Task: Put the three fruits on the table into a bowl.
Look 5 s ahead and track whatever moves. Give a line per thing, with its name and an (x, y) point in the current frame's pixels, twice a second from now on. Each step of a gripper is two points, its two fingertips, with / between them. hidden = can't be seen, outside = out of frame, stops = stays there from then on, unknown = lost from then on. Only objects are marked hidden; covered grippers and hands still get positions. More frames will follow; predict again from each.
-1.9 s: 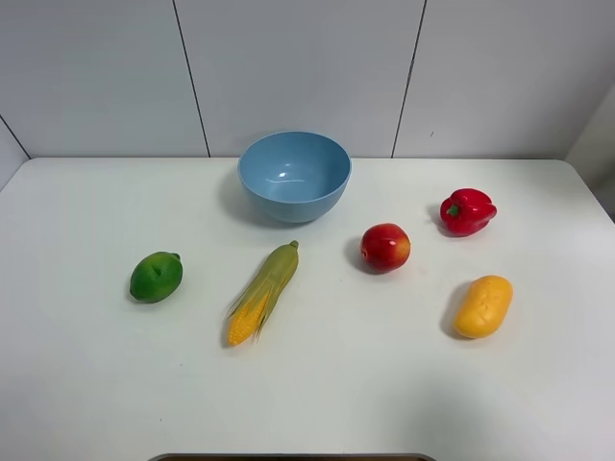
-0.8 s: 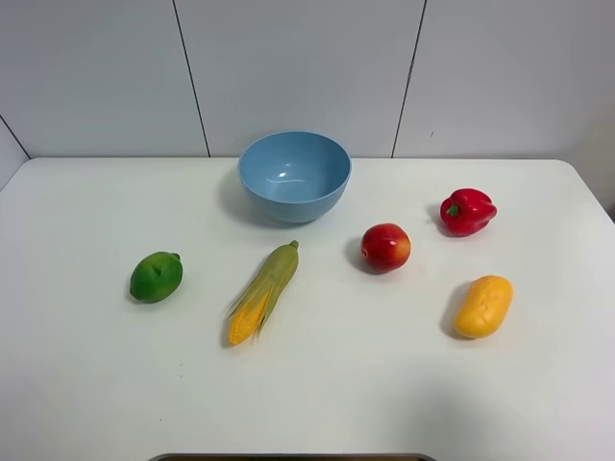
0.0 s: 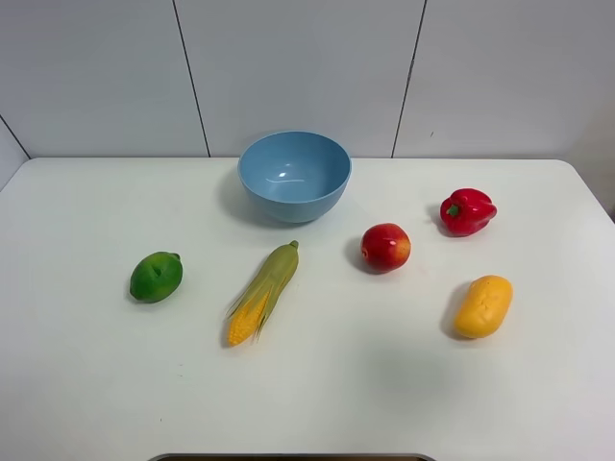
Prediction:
black robot gripper: outside outside (570, 193)/(613, 230) (542, 211)/(603, 247) (487, 232)/(559, 267) (475, 270)/(546, 306) (473, 272)/(540, 310) (461, 291)/(527, 326) (455, 301)/(518, 333) (452, 308)/(513, 337) (460, 310)/(509, 331)

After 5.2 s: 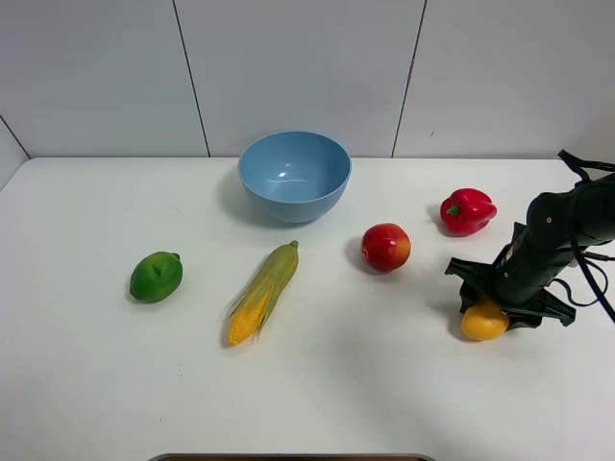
yellow mango: (489, 309) (489, 309) (489, 309) (490, 306) (498, 287) (517, 255) (526, 221) (502, 131) (465, 84) (379, 70) (324, 71)
black robot gripper: (462, 311)/(508, 329) (462, 311)/(508, 329) (462, 311)/(508, 329) (463, 308)/(509, 326) (469, 288)/(517, 308) (484, 255)/(538, 277) (490, 221)/(548, 240) (466, 140)/(525, 152) (430, 99)/(489, 107) (354, 90)/(402, 89) (305, 93)/(347, 87)

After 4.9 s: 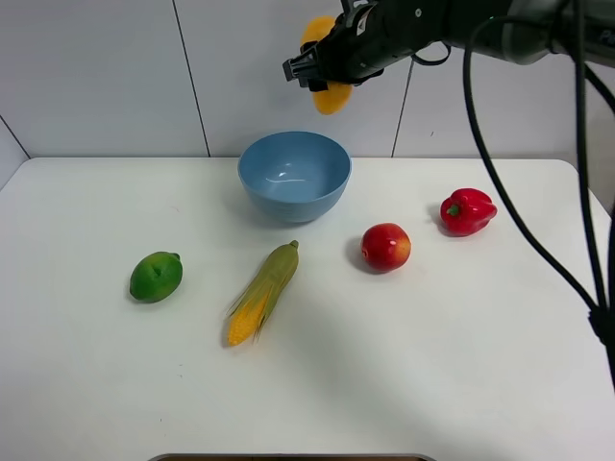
yellow mango: (327, 65) (311, 101) (299, 135) (296, 156) (294, 169) (292, 182) stops
black robot gripper: (307, 87)/(350, 82) (294, 123)/(332, 115) (285, 156)/(320, 146) (282, 171)/(321, 159) (278, 179)/(323, 164) (275, 186)/(326, 168) (272, 171)/(333, 150) (274, 153)/(343, 128) (295, 138)/(361, 111) (329, 142)/(397, 116) (370, 159)/(444, 136)

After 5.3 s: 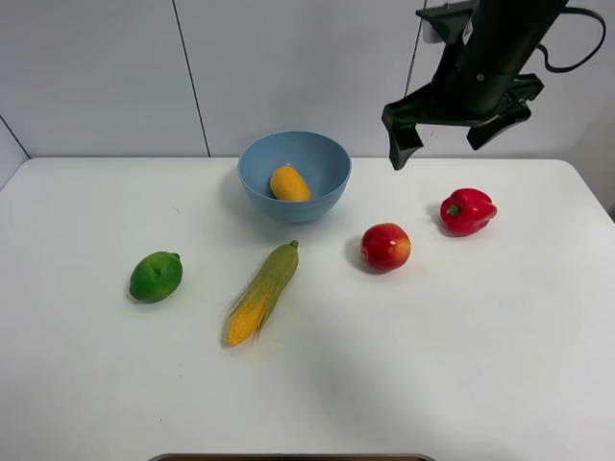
black robot gripper: (397, 169)/(475, 149) (386, 201)/(459, 184) (376, 234)/(443, 219) (367, 248)/(429, 235) (362, 251)/(422, 236) (359, 259)/(417, 244) (361, 267)/(417, 252) (357, 270)/(413, 255) stops

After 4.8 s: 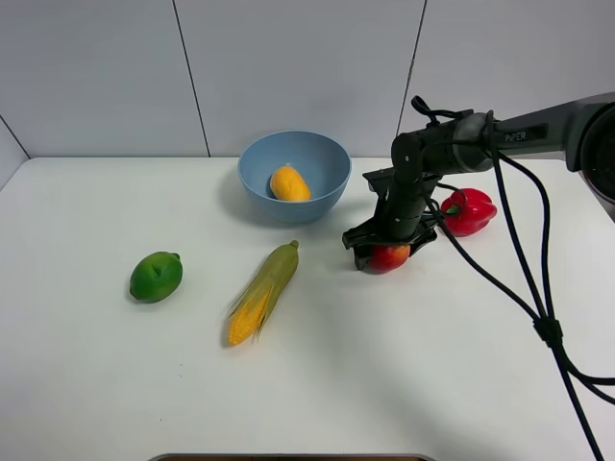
round red pomegranate: (386, 247) (386, 247) (387, 244) (391, 216) (385, 190) (366, 141) (347, 80) (315, 84) (303, 122) (300, 135) (298, 147)
black robot gripper: (359, 269)/(410, 255) (359, 269)/(410, 255) (360, 266)/(411, 253) (362, 238)/(417, 223) (352, 213)/(412, 196) (335, 164)/(394, 147) (319, 103)/(376, 89) (289, 107)/(342, 95) (278, 144)/(327, 131) (276, 155)/(324, 141) (275, 166)/(322, 151)

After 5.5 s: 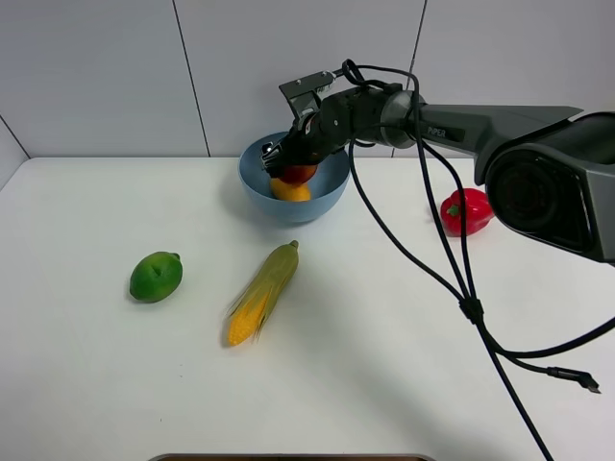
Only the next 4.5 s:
yellow mango: (291, 186) (292, 187) (291, 187) (297, 186) (305, 183) stops
round red pomegranate: (296, 160) (294, 160) (286, 163) (276, 177) (280, 189) (286, 192) stops
black robot gripper: (274, 177)/(319, 162) (272, 180)/(327, 161) (269, 173)/(332, 150) (268, 135)/(343, 108) (288, 62)/(371, 39) outside outside outside outside outside

